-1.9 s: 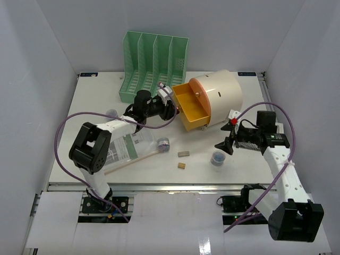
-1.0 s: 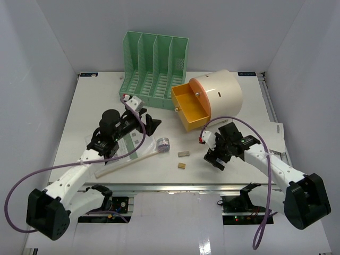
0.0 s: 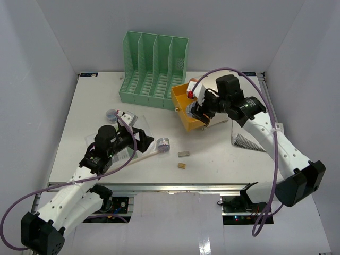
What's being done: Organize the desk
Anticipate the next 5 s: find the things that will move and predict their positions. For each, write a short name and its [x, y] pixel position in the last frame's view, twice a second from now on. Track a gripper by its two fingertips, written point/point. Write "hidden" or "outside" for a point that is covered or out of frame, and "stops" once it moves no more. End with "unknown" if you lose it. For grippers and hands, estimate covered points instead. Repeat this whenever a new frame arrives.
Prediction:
clear tub of purple clips: [163, 145] [163, 145] [163, 145] [163, 145] [163, 145] [163, 143] [163, 142] hidden [186, 99] [187, 101] [188, 104]
robot's left gripper: [139, 130]/[153, 138] [141, 131]/[154, 139] [149, 134]/[161, 140] [160, 133]/[174, 136] [153, 136]/[167, 137] [155, 147]/[167, 146] [160, 127]/[173, 128] [183, 78]/[196, 76] [179, 92]/[191, 90] [181, 96]/[194, 94] [179, 95]/[195, 92]
robot's right gripper: [193, 116]/[197, 103] [193, 112]/[199, 100] [190, 119]/[197, 104] [197, 118]/[206, 100] [211, 138]/[220, 122] [213, 141]/[223, 125] stops

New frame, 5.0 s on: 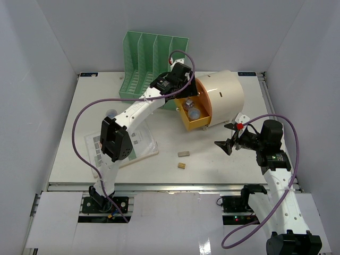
clear tub of pastel clips: [112, 116] [112, 116] [112, 116] [112, 116] [114, 116] [145, 102] [175, 90] [184, 89] [184, 92] [184, 94] [186, 94]
robot's left gripper: [179, 95]/[195, 92] [123, 89]/[140, 82] [100, 122]/[114, 113] [107, 119]/[121, 113] [109, 116]/[119, 112] [130, 98]/[139, 94] [169, 85]/[179, 82] [179, 87]/[190, 85] [176, 78]/[191, 77] [142, 106]/[154, 105] [161, 125]/[165, 122]
robot's right gripper: [214, 141]/[224, 126] [216, 140]/[226, 125] [216, 140]/[225, 125] [216, 140]/[225, 125] [216, 140]/[225, 125] [216, 140]/[225, 125] [216, 140]/[226, 125] [216, 140]/[226, 125] [216, 140]/[226, 125] [221, 124]/[231, 115] [233, 94]/[248, 93]

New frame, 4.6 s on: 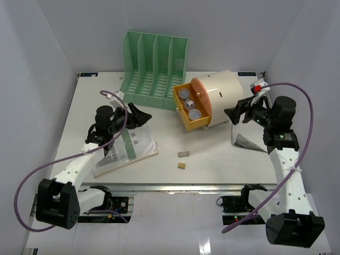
yellow drawer: [192, 106] [194, 106] [197, 106] [208, 103] [206, 104] stops
robot's left gripper: [144, 117]/[152, 116] [168, 117]/[172, 114] [183, 112]/[188, 109] [197, 105]/[202, 103] [188, 111]/[194, 110] [189, 110]/[194, 109] [188, 110]/[193, 108] [190, 112]/[195, 110] [192, 112]/[194, 111] [185, 124]/[185, 124] [184, 121]/[193, 118]
robot's right gripper: [225, 109]/[238, 101] [237, 90]/[252, 90] [236, 91]/[243, 93] [237, 93]/[243, 94] [235, 96]/[241, 96] [235, 96]/[241, 97] [235, 97]/[241, 97] [235, 97]/[241, 97] [236, 97]/[241, 98] [239, 99]/[245, 100] [235, 105]/[244, 101]

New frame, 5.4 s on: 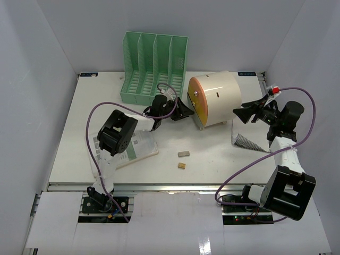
yellow drawer: [206, 105] [206, 105] [203, 108] [201, 112] stops
cream rounded drawer cabinet: [214, 100] [214, 100] [210, 102] [206, 104] stops
grey-green drawer: [200, 113] [200, 113] [197, 116] [188, 122] [184, 124] stops
robot's left gripper: [188, 115]/[193, 112] [190, 113]/[193, 111] [189, 116]/[191, 115] [179, 127]/[181, 126] [173, 132]/[177, 130] [158, 122]/[169, 123] [127, 127]/[143, 132] [119, 127]/[136, 131] [118, 127]/[136, 131] [120, 129]/[136, 133] [149, 156]/[159, 155]
robot's right gripper: [234, 109]/[242, 104] [234, 109]/[242, 104] [235, 109]/[244, 103] [236, 114]/[245, 107] [209, 124]/[218, 108] [196, 165]/[191, 152] [189, 167]/[184, 158] [186, 161]/[182, 152] [183, 157]/[181, 149] [180, 158]/[179, 156] [180, 129]/[180, 126]

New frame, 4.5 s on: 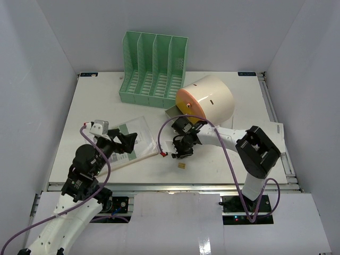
small yellow eraser: [182, 166] [182, 166] [182, 166] [182, 166] hidden hidden hidden hidden [180, 145] [184, 128] hidden
robot's left gripper: [119, 129]/[136, 133] [148, 153]/[158, 152] [162, 162]/[173, 160] [170, 164]/[183, 165] [184, 161]/[194, 165] [181, 161]/[192, 166] [179, 163]/[189, 168] [181, 164]/[185, 166] [178, 145]/[182, 145] [185, 124]/[188, 123] [184, 121]/[193, 118]
robot's right gripper: [181, 158]/[180, 155] [179, 132]/[179, 129] [186, 123]/[188, 119] [185, 135]/[188, 125] [200, 129]/[203, 118] [210, 132]/[214, 121] [210, 132]/[214, 122] [211, 132]/[215, 121] [213, 132]/[218, 121] [216, 132]/[220, 122] [216, 123]/[223, 113]

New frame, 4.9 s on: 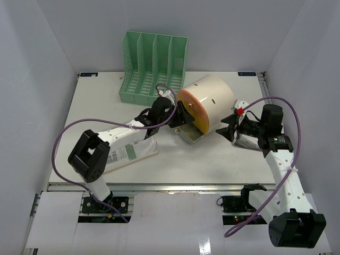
grey-green drawer: [185, 124] [185, 124] [186, 124] [194, 120] [199, 117] stops
robot's left gripper: [185, 121]/[194, 119] [158, 126]/[165, 124] [168, 133]/[172, 130] [182, 118]/[186, 116] [187, 116]/[189, 115] [185, 115]/[186, 115] [187, 113]/[188, 113] [176, 112]/[183, 111] [147, 132]/[158, 135] [146, 138]/[158, 140] [149, 139]/[151, 140]
robot's right gripper: [216, 129]/[221, 120] [220, 104]/[233, 97] [223, 91]/[236, 90] [226, 92]/[232, 91] [227, 92]/[234, 91] [227, 93]/[234, 92] [227, 93]/[234, 92] [231, 93]/[242, 91] [238, 103]/[254, 97] [236, 112]/[251, 105] [235, 115]/[251, 105]

